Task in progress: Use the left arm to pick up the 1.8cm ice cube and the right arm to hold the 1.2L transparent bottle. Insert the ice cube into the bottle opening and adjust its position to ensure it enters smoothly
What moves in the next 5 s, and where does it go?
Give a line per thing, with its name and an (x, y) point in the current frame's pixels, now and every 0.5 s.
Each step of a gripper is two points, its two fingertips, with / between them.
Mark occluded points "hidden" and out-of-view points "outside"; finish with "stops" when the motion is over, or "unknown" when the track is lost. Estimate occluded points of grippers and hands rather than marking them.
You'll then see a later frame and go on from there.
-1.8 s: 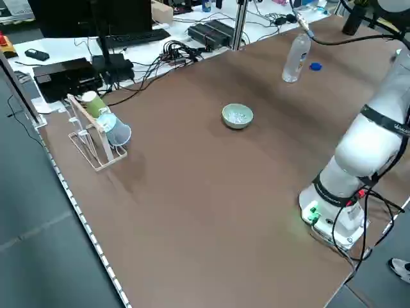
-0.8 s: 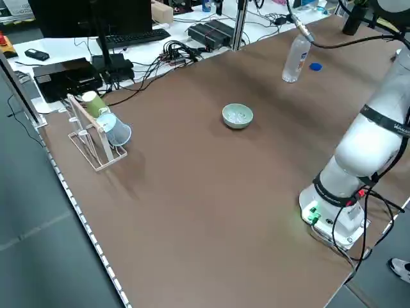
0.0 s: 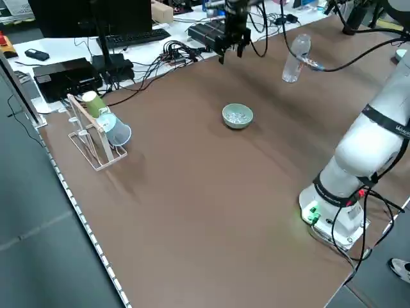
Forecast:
small clear ice cube: (237, 117) (237, 117) (237, 117) (237, 117) (237, 117) (237, 117) (236, 113) (235, 107) (237, 95) (240, 78) (261, 51)
left gripper: (222, 64)/(240, 57) (228, 92)/(245, 85) (228, 106)/(245, 100) (228, 118)/(244, 112) (230, 120)/(243, 114) (232, 121)/(242, 117) (232, 117)/(241, 113) (231, 111)/(239, 107) (232, 99)/(241, 95) (235, 83)/(243, 80) (256, 56)/(264, 52)
right gripper: (325, 14)/(337, 14) (313, 28)/(325, 29) (306, 38)/(318, 42) (300, 47)/(312, 54) (298, 50)/(309, 58) (296, 53)/(307, 62) stops

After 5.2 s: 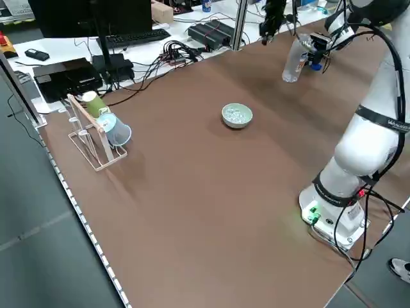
small clear ice cube: (269, 40) (287, 37) (306, 33) (306, 34) (306, 34) (306, 34) (305, 34) (305, 35) (301, 47) (293, 68) (290, 76)
left gripper: (264, 45)/(272, 40) (284, 39)/(290, 36) (304, 34)/(309, 31) (304, 35)/(309, 32) (304, 35)/(309, 32) (304, 35)/(309, 32) (304, 35)/(309, 32) (303, 35)/(308, 32) (295, 30)/(303, 26) (282, 22)/(293, 15) (269, 16)/(284, 9)
right gripper: (295, 56)/(305, 64) (295, 56)/(305, 64) (295, 56)/(305, 64) (295, 56)/(305, 64) (295, 56)/(305, 64) (295, 56)/(305, 64) (295, 56)/(305, 64) (295, 56)/(305, 64) (296, 55)/(306, 62) (297, 52)/(307, 59) (303, 43)/(314, 49)

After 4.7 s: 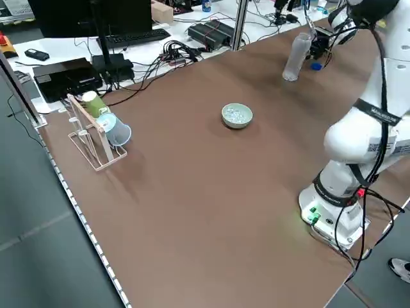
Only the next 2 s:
left gripper: (277, 19)/(290, 11) (264, 15)/(280, 8) (251, 11)/(270, 5) outside outside
right gripper: (297, 51)/(307, 58) (307, 37)/(318, 43) (316, 23)/(329, 27) outside outside

